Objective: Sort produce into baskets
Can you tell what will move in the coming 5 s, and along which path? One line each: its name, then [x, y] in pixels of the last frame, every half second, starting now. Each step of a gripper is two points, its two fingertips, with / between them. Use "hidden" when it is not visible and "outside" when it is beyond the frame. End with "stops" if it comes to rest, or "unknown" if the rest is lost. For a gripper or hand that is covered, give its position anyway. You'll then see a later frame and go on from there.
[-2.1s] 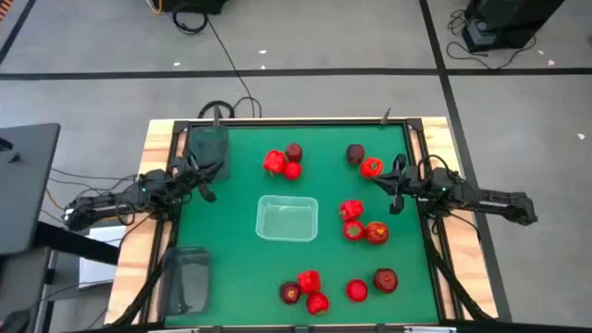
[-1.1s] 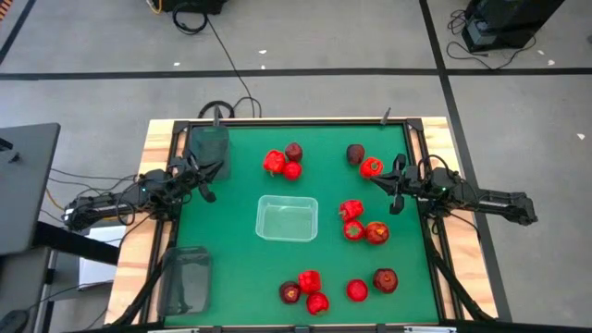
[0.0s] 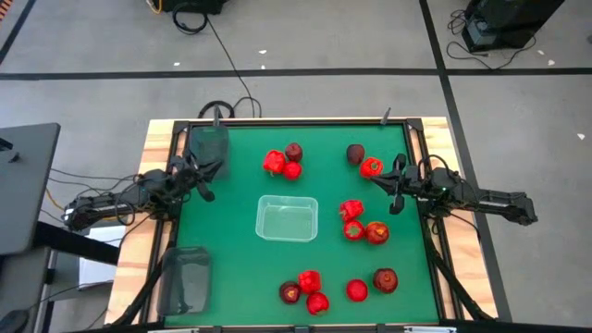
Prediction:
red bell pepper: [371, 167] [371, 167] [371, 167] [371, 167] [371, 167] [371, 167] [371, 167] [371, 167] [363, 172] [333, 195] [311, 209]
robot's left gripper: [223, 161]/[223, 161] [221, 158]/[221, 158] [236, 164]/[238, 168] [245, 168]/[246, 173] [253, 175]/[254, 179] [267, 176]/[268, 180] [270, 169]/[272, 174] stops
robot's right gripper: [370, 178]/[370, 177] [377, 160]/[377, 159] [370, 157]/[374, 152] [373, 159]/[379, 153] [382, 184]/[387, 178] [383, 182]/[389, 176] [374, 170]/[380, 164] [372, 167]/[378, 162] [370, 168]/[371, 167] [339, 184]/[339, 183] [314, 214]/[314, 213]

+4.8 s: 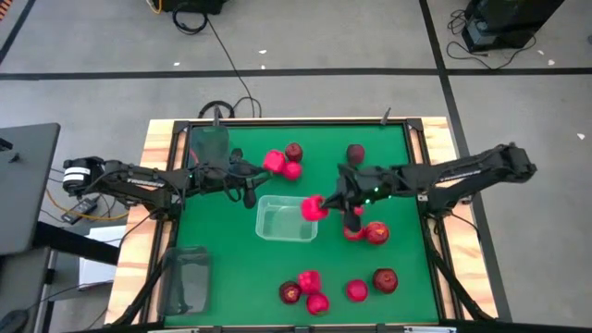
red bell pepper: [314, 208] [306, 210] [276, 222] [278, 222] [281, 221] [285, 224] [288, 226] [289, 227] [283, 229] stops
red bell pepper: [351, 210] [351, 210] [351, 210] [351, 210] [351, 210] hidden hidden [305, 220] [304, 232] [304, 236] [305, 238]
robot's right gripper: [321, 207]/[321, 206] [311, 210]/[312, 205] [335, 184]/[338, 173] [341, 206]/[340, 195] [340, 220]/[338, 212] [340, 215]/[340, 213] [328, 201]/[328, 201] [300, 219]/[300, 219] [297, 235]/[296, 233] [297, 235]/[295, 226] [350, 216]/[352, 206]

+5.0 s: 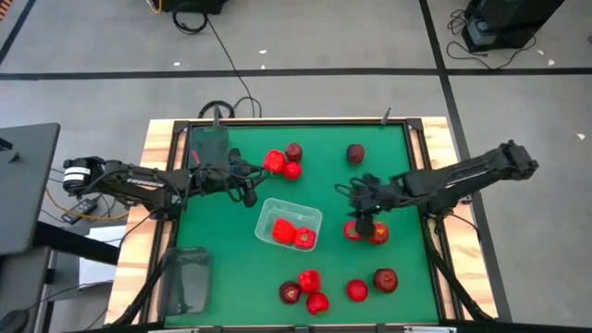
red bell pepper: [310, 281] [310, 281] [310, 281] [310, 281] [310, 281] [310, 281] [310, 281] [311, 279] [308, 257] [304, 231] [301, 215]
robot's left gripper: [265, 169]/[268, 176] [267, 168]/[270, 175] [273, 209]/[272, 218] [267, 227]/[266, 236] [272, 234]/[272, 242] [270, 240]/[270, 248] [270, 240]/[270, 247] [271, 239]/[270, 247] [273, 227]/[274, 235] [269, 200]/[270, 208] [262, 164]/[270, 177]
robot's right gripper: [350, 216]/[352, 206] [347, 238]/[348, 229] [326, 272]/[324, 262] [315, 285]/[312, 271] [312, 287]/[308, 265] [308, 288]/[307, 266] [307, 289]/[305, 268] [307, 290]/[305, 274] [294, 268]/[292, 251] [294, 220]/[296, 205] [290, 214]/[290, 190]

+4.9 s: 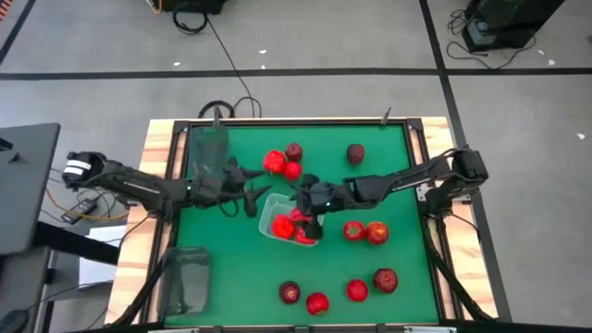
red bell pepper: [274, 162] [274, 162] [274, 162] [269, 158] [267, 161] [280, 190] [280, 198] [278, 194] [280, 198] stops
robot's left gripper: [265, 171]/[271, 183] [256, 144]/[267, 157] [269, 147]/[282, 161] [265, 149]/[278, 162] [263, 149]/[273, 162] [287, 182]/[290, 203] [285, 195]/[286, 218] [284, 177]/[291, 200] [276, 183]/[287, 202] [287, 184]/[296, 205] [278, 186]/[288, 206]
robot's right gripper: [290, 222]/[289, 199] [305, 181]/[309, 158] [311, 178]/[315, 157] [315, 180]/[318, 158] [319, 185]/[322, 165] [317, 199]/[321, 180] [324, 201]/[328, 180] [332, 190]/[339, 170] [334, 186]/[342, 166] [334, 184]/[342, 164] [336, 200]/[341, 180]

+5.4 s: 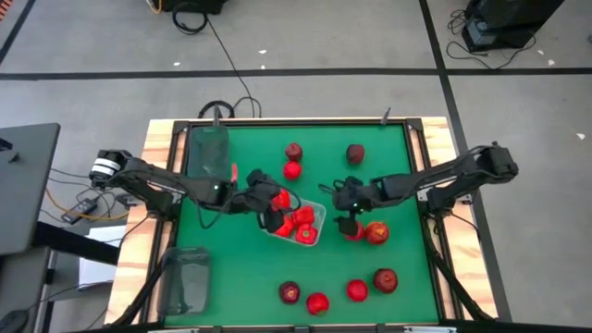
red bell pepper: [283, 226] [281, 222] [280, 218] [278, 215] [275, 219] [273, 224] stops
red bell pepper: [306, 234] [306, 225] [305, 216] [304, 207] [302, 215] [299, 222] stops
red bell pepper: [303, 216] [299, 209] [295, 202] [291, 195] [291, 201] [290, 206] stops
red bell pepper: [279, 200] [274, 199] [269, 199] [265, 198] [264, 200] stops
clear plastic container: [293, 219] [291, 214] [288, 209] [286, 203] [284, 209] [282, 214] stops
dark red apple: [293, 153] [293, 153] [293, 153] [293, 153] [293, 153] [293, 153] [293, 153] [293, 153] hidden [288, 146] [265, 134]
robot's left gripper: [282, 186]/[292, 207] [283, 186]/[292, 207] [280, 170]/[290, 192] [263, 147]/[276, 165] [268, 154]/[280, 172] [279, 149]/[289, 168] [278, 125]/[290, 140] [288, 131]/[300, 146] [287, 141]/[298, 155] [285, 142]/[291, 151] [259, 132]/[267, 141]
robot's right gripper: [333, 222]/[335, 203] [319, 210]/[324, 192] [324, 187]/[332, 169] [305, 166]/[314, 150] [304, 182]/[310, 165] [316, 188]/[323, 170] [321, 183]/[329, 165] [324, 187]/[332, 168] [328, 191]/[336, 174] [327, 192]/[334, 174] [327, 200]/[333, 181]

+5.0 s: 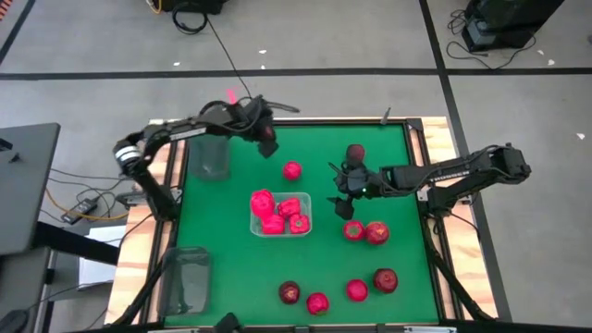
dark red apple: [265, 134] [248, 142] [230, 149] [213, 156] stops
robot's left gripper: [259, 132]/[267, 141] [221, 128]/[232, 136] [207, 132]/[223, 139] [209, 131]/[227, 140] [248, 144]/[260, 160] [263, 154]/[272, 172] stops
robot's right gripper: [327, 200]/[333, 181] [325, 199]/[331, 180] [325, 198]/[331, 180] [332, 183]/[342, 166] [339, 166]/[350, 149] [345, 158]/[358, 143] [346, 160]/[358, 147] [344, 158]/[354, 143] [344, 162]/[355, 147] [351, 155]/[367, 141] [345, 162]/[358, 152]

